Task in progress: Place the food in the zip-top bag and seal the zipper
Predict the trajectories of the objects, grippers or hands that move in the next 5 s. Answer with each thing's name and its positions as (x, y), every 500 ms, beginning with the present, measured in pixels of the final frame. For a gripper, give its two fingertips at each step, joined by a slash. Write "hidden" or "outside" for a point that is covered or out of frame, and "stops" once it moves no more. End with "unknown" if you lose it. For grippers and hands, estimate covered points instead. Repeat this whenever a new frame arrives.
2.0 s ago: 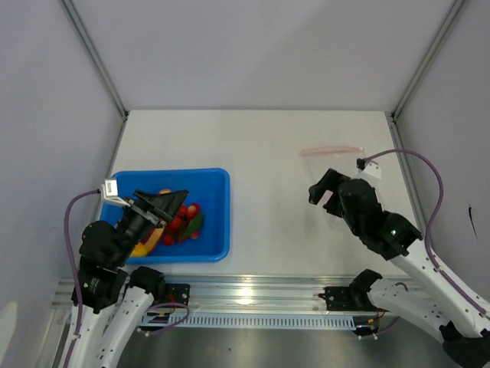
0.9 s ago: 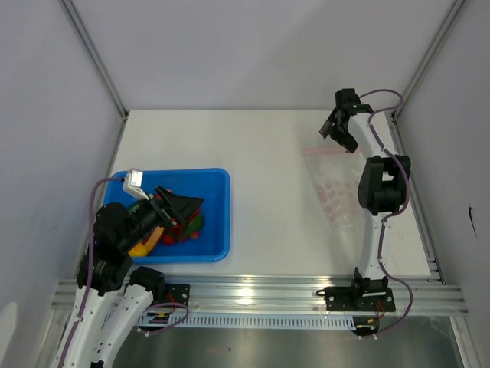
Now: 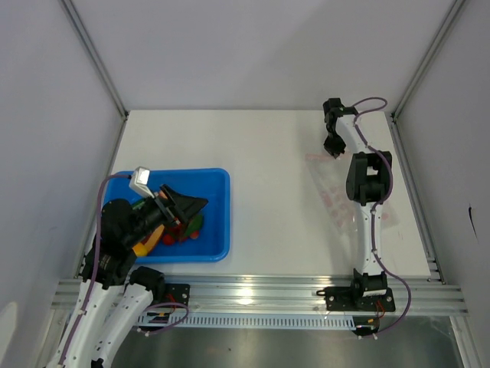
clear zip-top bag: (351, 192) (339, 199) (312, 205) (295, 210) (289, 211) (286, 210) (285, 207) (289, 204) (291, 202) (293, 201) (288, 206)
robot's left gripper: (193, 202)/(207, 199) (196, 206)/(210, 202) (224, 219)/(238, 217) (241, 214)/(256, 211) (252, 212)/(254, 211) (253, 209)/(253, 209) (252, 209)/(252, 209) (248, 212)/(248, 212) (246, 215)/(252, 215) (195, 198)/(220, 194) (151, 204)/(173, 185)
robot's right gripper: (336, 158)/(337, 158) (315, 164)/(315, 164) (283, 197)/(283, 197) (268, 204)/(268, 204) (266, 202)/(266, 202) (264, 203)/(268, 202) (267, 205)/(267, 205) (304, 186)/(304, 186) (298, 191)/(298, 191) (288, 188)/(288, 188) (281, 197)/(281, 197)

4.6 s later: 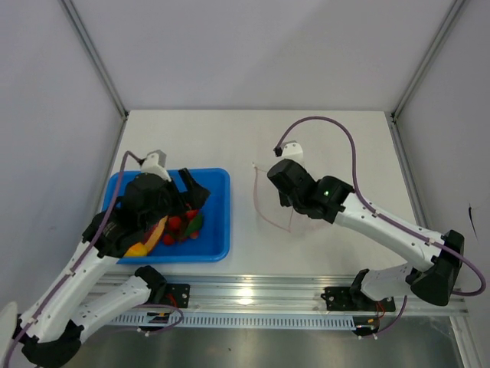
clear zip-top bag: (292, 202) (287, 206) (282, 211) (279, 212) (277, 213) stops
robot's left gripper: (184, 198)/(209, 191) (152, 201)/(174, 184) (144, 190)/(170, 182) (139, 192)/(166, 189) (147, 202)/(172, 201) (152, 206)/(171, 206) (150, 205)/(167, 204) (154, 196)/(154, 196) (159, 203)/(164, 202) (156, 204)/(167, 202) (155, 204)/(164, 203)
robot's right gripper: (287, 190)/(287, 190) (281, 198)/(281, 198) (278, 202)/(278, 202) (274, 206)/(274, 206) stops

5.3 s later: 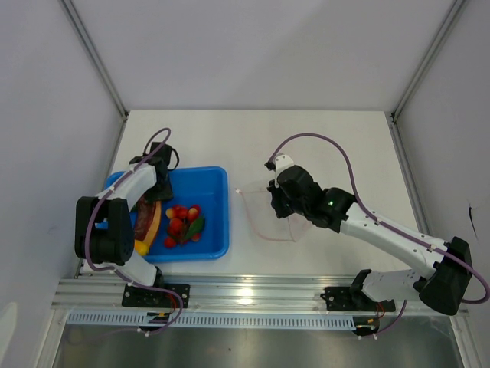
robot's left gripper: (152, 204)/(164, 202) (157, 204)/(157, 204) (153, 197)/(153, 197) (140, 199)/(165, 194) (141, 197)/(163, 193) (147, 199)/(159, 198) (153, 200)/(153, 200) (140, 202)/(160, 198) (142, 211)/(163, 207) (150, 207)/(153, 207) (149, 208)/(149, 208)

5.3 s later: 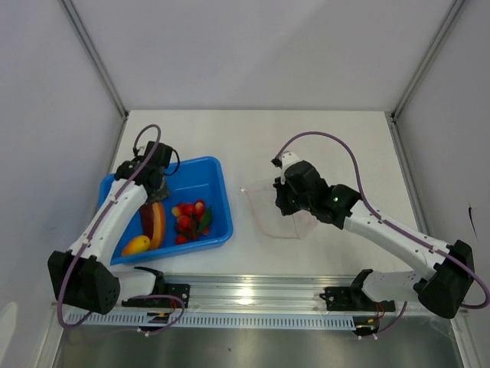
clear zip-top bag: (280, 209) (278, 201) (276, 198) (273, 197) (269, 193) (265, 187) (263, 187) (266, 188) (271, 189) (276, 191) (277, 194)
orange and brown meat slab: (153, 221) (156, 177) (174, 152) (197, 139) (212, 150) (233, 165) (246, 170) (261, 184) (272, 197) (275, 202) (276, 206)
yellow mango: (136, 246) (149, 245) (155, 245) stops
robot's left gripper: (155, 200)/(155, 200) (156, 159)/(156, 159) (173, 142)/(173, 142) (195, 132)/(195, 132) (213, 145)/(213, 145) (234, 161)/(234, 161) (251, 170)/(251, 170) (236, 165)/(258, 172) (226, 161)/(250, 167) (173, 159)/(201, 153) (175, 198)/(200, 186)
robot's right gripper: (277, 203)/(277, 203) (270, 192)/(270, 192) (262, 190)/(262, 190) (259, 189)/(259, 189) (256, 183)/(256, 183) (257, 177)/(257, 177) (257, 175)/(257, 175) (260, 171)/(260, 171) (268, 170)/(268, 170) (281, 170)/(281, 170) (282, 175)/(282, 175)

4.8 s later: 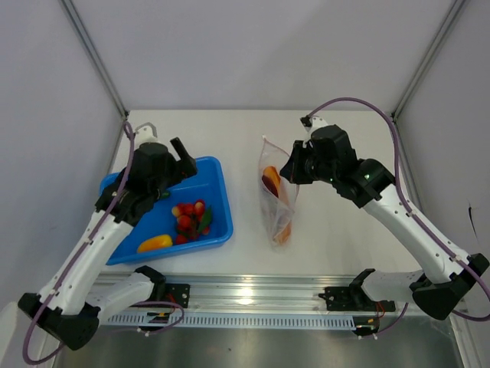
clear zip-top bag: (277, 192) (277, 194) (275, 196) (275, 196) (274, 198) (274, 198) (272, 198) (270, 199) stops
orange and brown meat slab: (276, 205) (276, 208) (275, 209) (274, 210) (273, 210) (273, 210) (272, 210) (270, 211) (270, 212) (275, 214) (278, 216)
red fruit bunch with leaves: (191, 220) (192, 220) (192, 220) (198, 219) (198, 217) (192, 191) (203, 165) (229, 144) (256, 152) (256, 167) (256, 177)
robot's left gripper: (167, 172)/(193, 161) (175, 206)/(199, 193) (185, 227)/(206, 215) (199, 230)/(211, 222) (204, 224)/(205, 223) (189, 194)/(191, 193) (203, 174)/(204, 173) (232, 157)/(233, 157) (256, 164)/(257, 164) (258, 181)/(259, 180) (250, 192)/(251, 192)
robot's right gripper: (281, 172)/(281, 172) (281, 177)/(281, 177) (279, 177)/(279, 177) (279, 179)/(279, 179) (280, 180)/(280, 180) (280, 182)/(280, 182) (278, 181)/(278, 181) (275, 182)/(275, 182) (273, 180)/(273, 180) (273, 178)/(273, 178) (275, 174)/(275, 174)

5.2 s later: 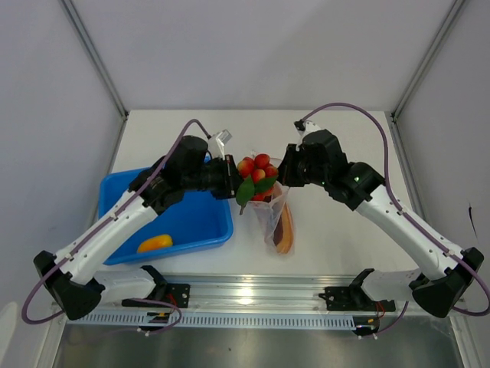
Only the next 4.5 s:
clear zip-top bag: (269, 202) (270, 203) (269, 201) (268, 202) (271, 201) (270, 197) (269, 198) (269, 197) (278, 194) (285, 196)
orange and brown meat slab: (279, 216) (281, 218) (279, 214) (281, 214) (284, 212) (284, 208) (283, 210) (283, 209) (280, 199) (283, 195)
red fruit bunch with leaves: (256, 180) (257, 182) (258, 185) (257, 191) (259, 193) (261, 194) (261, 197) (264, 196) (278, 194) (286, 200)
robot's left gripper: (253, 194)/(254, 193) (253, 202)/(255, 202) (250, 200)/(252, 200) (243, 205)/(252, 207) (218, 187)/(241, 190) (219, 207)/(232, 208) (235, 201)/(247, 202) (246, 206)/(246, 206) (257, 183)/(257, 183) (258, 193)/(258, 193)
robot's right gripper: (273, 175)/(273, 175) (271, 177)/(271, 177) (271, 171)/(271, 171) (267, 172)/(267, 172) (265, 173)/(265, 173) (268, 171)/(268, 171) (266, 173)/(266, 173) (268, 172)/(268, 172) (288, 161)/(288, 161) (295, 169)/(295, 169)

